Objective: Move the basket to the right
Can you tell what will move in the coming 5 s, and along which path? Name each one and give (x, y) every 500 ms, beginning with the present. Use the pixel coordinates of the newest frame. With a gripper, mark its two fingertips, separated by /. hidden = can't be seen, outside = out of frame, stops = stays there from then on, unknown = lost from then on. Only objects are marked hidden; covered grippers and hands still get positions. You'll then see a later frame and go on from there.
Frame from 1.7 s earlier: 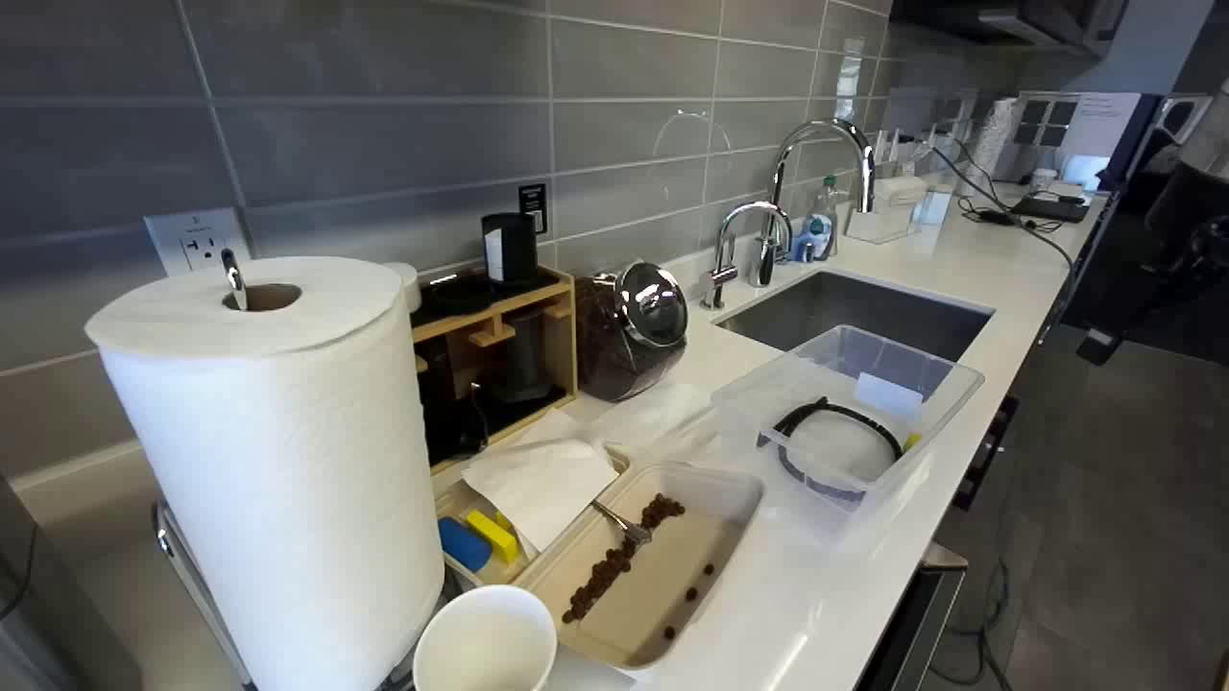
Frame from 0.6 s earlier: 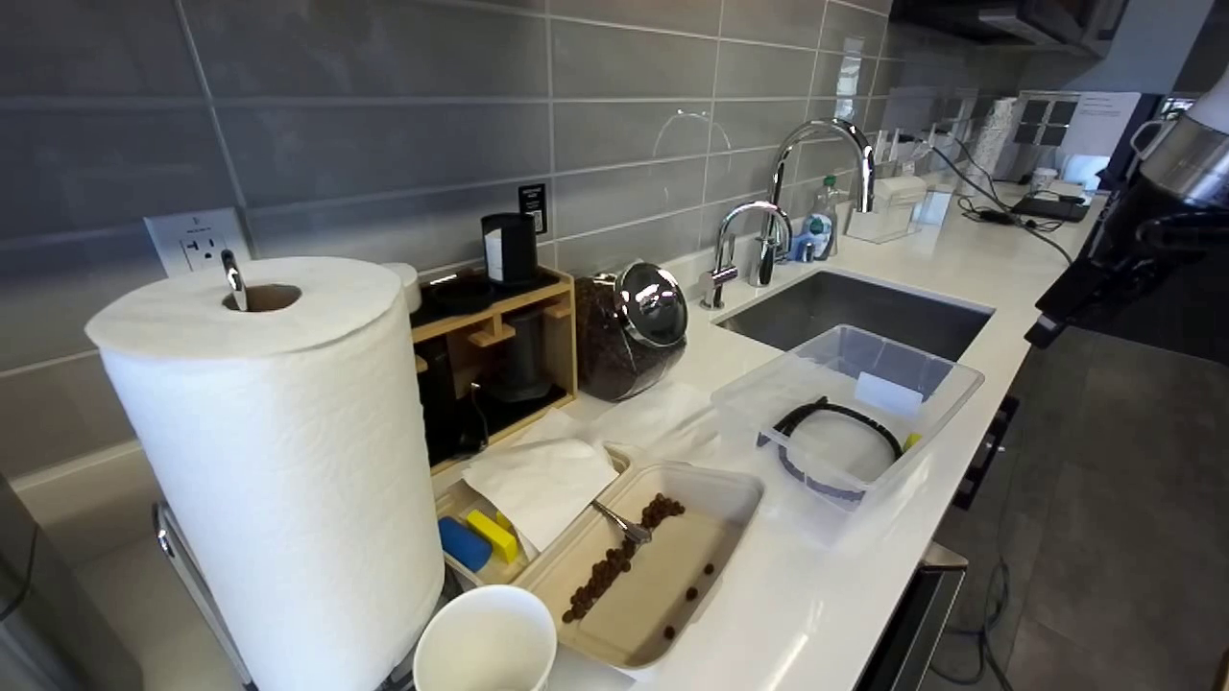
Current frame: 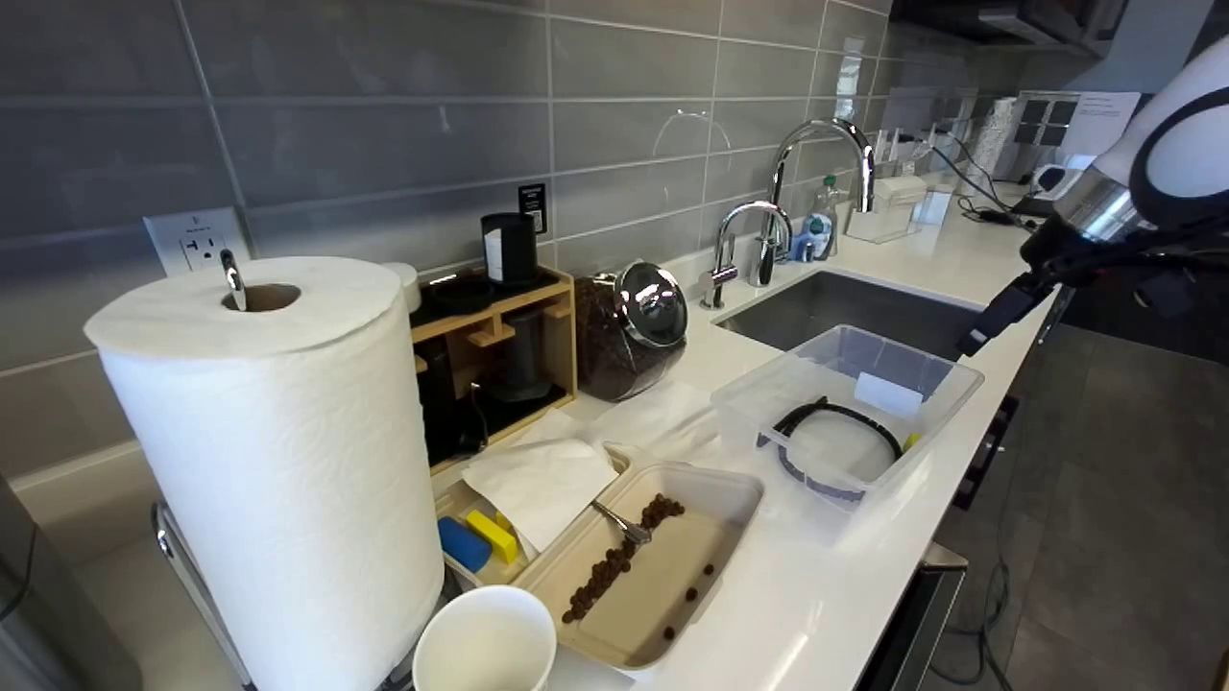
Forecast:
clear plastic basket: (847, 415) (847, 415) (847, 415) (847, 415) (847, 415) (848, 416) (872, 430) (884, 386) (862, 311) (848, 281) (805, 278)
gripper: (988, 333)/(964, 354) (950, 347)/(930, 364) (946, 346)/(925, 363) (930, 348)/(911, 363) (904, 359)/(891, 371) (894, 377)/(892, 379) (917, 390)/(916, 390) (947, 381)/(945, 381) (944, 334)/(941, 333) (942, 314)/(938, 312) (905, 300)/(901, 298)

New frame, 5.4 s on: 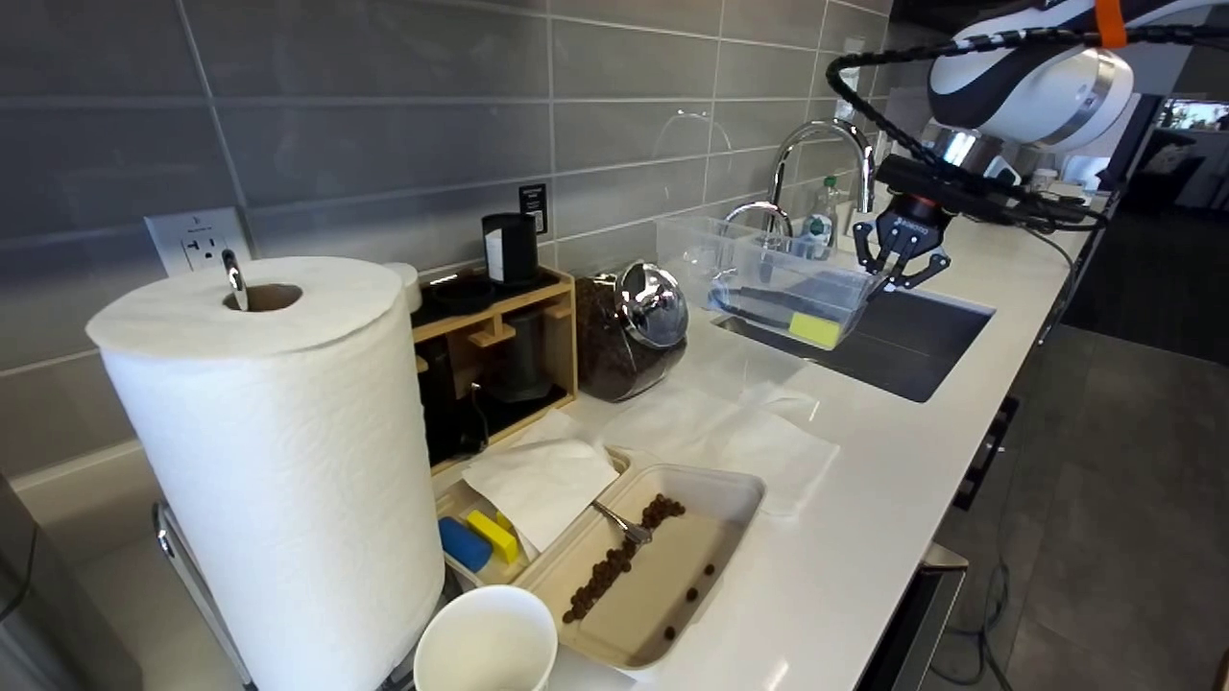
clear plastic basket: (764, 282) (770, 284) (770, 284) (770, 286) (770, 290) (760, 295) (744, 299) (732, 307) (724, 316) (719, 321) (714, 325)
gripper: (872, 304)/(868, 302) (877, 304)/(873, 302) (877, 304)/(873, 302) (877, 304)/(873, 302) (875, 311)/(871, 310) (866, 316)/(862, 314) (843, 315)/(839, 314) (828, 321)/(824, 320) (815, 330)/(811, 329) (803, 337)/(800, 336) (794, 343)/(791, 341)

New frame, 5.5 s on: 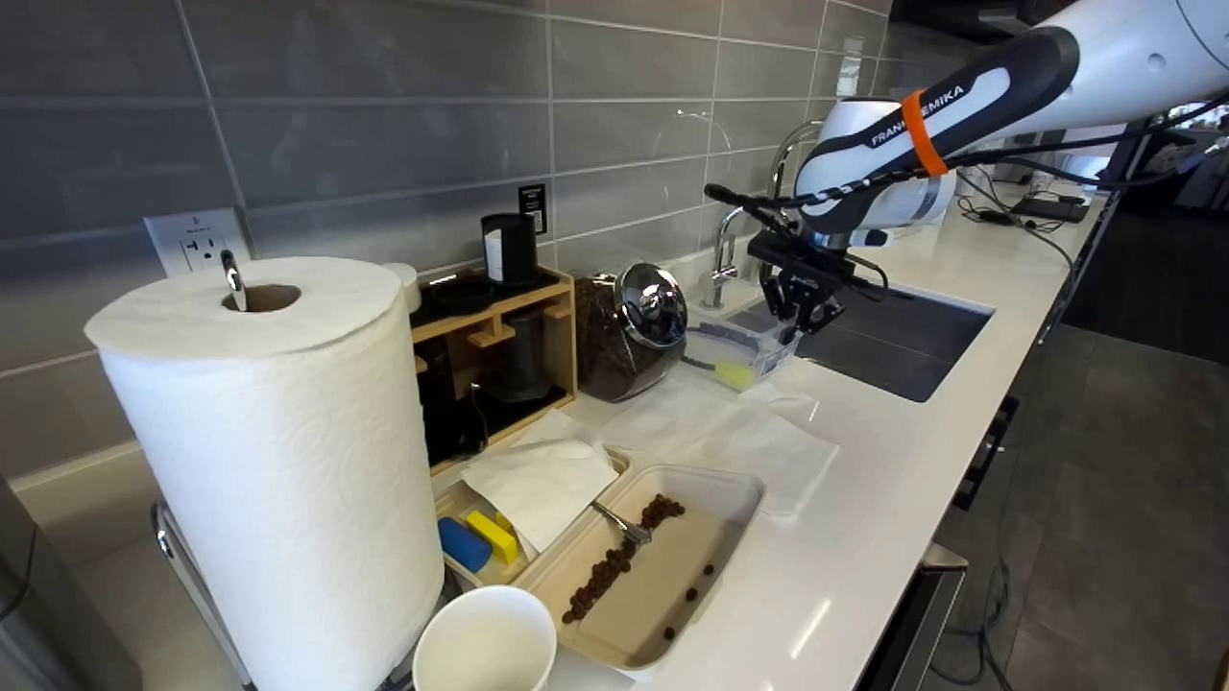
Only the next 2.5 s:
gripper: (789, 346)/(785, 345) (788, 348)/(785, 347) (794, 350)/(780, 344) (815, 330)/(773, 311) (836, 277)/(782, 255) (864, 230)/(809, 210)

